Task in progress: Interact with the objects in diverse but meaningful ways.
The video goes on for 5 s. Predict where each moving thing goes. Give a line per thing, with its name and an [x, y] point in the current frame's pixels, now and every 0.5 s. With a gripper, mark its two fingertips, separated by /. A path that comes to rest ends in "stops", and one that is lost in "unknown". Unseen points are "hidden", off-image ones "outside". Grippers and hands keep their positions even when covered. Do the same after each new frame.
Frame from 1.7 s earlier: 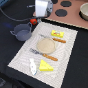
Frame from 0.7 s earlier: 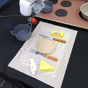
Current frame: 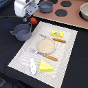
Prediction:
gripper: [26, 19]/[33, 12] [23, 17]/[32, 12] [26, 16]/[34, 11] [28, 16]/[36, 11] [28, 15]/[38, 12] [29, 16]/[39, 14] [29, 18]/[39, 15] [30, 20]/[39, 17] [30, 22]/[39, 19] [31, 23]/[38, 21] [32, 23]/[37, 22]

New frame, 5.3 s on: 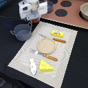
red toy tomato: [35, 19] [35, 15] [35, 10] [32, 9] [28, 17] [23, 28] [19, 40] [24, 44] [22, 48] [16, 53] [17, 54]
gripper: [33, 21]/[38, 19] [32, 18]/[38, 16] [33, 12]/[39, 10] [30, 10]/[37, 8] [24, 19]/[32, 16] [20, 30]/[27, 27] [16, 41]/[24, 38] [20, 46]/[28, 43] [19, 51]/[27, 47] [11, 56]/[20, 53] [13, 56]/[21, 53]

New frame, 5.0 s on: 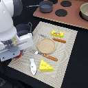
red toy tomato: [17, 54] [19, 55] [20, 56] stops
gripper: [13, 56]/[21, 53] [15, 57]/[23, 54] [16, 58]/[24, 55] [15, 59]/[28, 53] [14, 57]/[27, 52] [14, 52]/[27, 46] [15, 44]/[27, 36] [19, 41]/[26, 32] [21, 40]/[26, 31] [22, 39]/[23, 29] [22, 39]/[23, 29]

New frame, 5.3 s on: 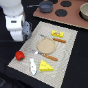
gripper: [22, 39]/[23, 30] [22, 40]/[23, 31] [22, 42]/[23, 33] [22, 44]/[23, 35] [22, 42]/[23, 37] [21, 34]/[21, 34] [20, 33]/[20, 33] [20, 36]/[20, 31] [19, 38]/[21, 29] [21, 41]/[22, 32] [21, 42]/[22, 33]

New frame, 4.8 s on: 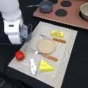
gray two-handled pot: [23, 34] [23, 34] [23, 34] [22, 34] [22, 34] [22, 34] [24, 29] [28, 23] [36, 16] [43, 12] [48, 10]
gripper: [21, 42]/[22, 33] [20, 42]/[21, 33] [20, 43]/[21, 33] [20, 41]/[21, 35] [20, 38]/[20, 38] [20, 38]/[20, 38] [21, 35]/[21, 35] [26, 25]/[26, 25] [37, 16]/[37, 16] [46, 12]/[45, 12] [52, 10]/[52, 10]

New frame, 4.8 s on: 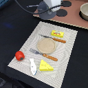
gray two-handled pot: [47, 10] [50, 9] [53, 8] [57, 6] [60, 5] [60, 7] [60, 9] [61, 6] [63, 6] [63, 7] [61, 8]
gripper: [50, 11]/[49, 11] [55, 9]/[55, 9] [59, 8]/[59, 8] [63, 6]/[63, 6] [66, 4]/[66, 4] [64, 9]/[64, 9] [64, 9]/[64, 9] [66, 4]/[65, 4] [68, 5]/[68, 5] [69, 7]/[68, 7] [66, 8]/[66, 8]

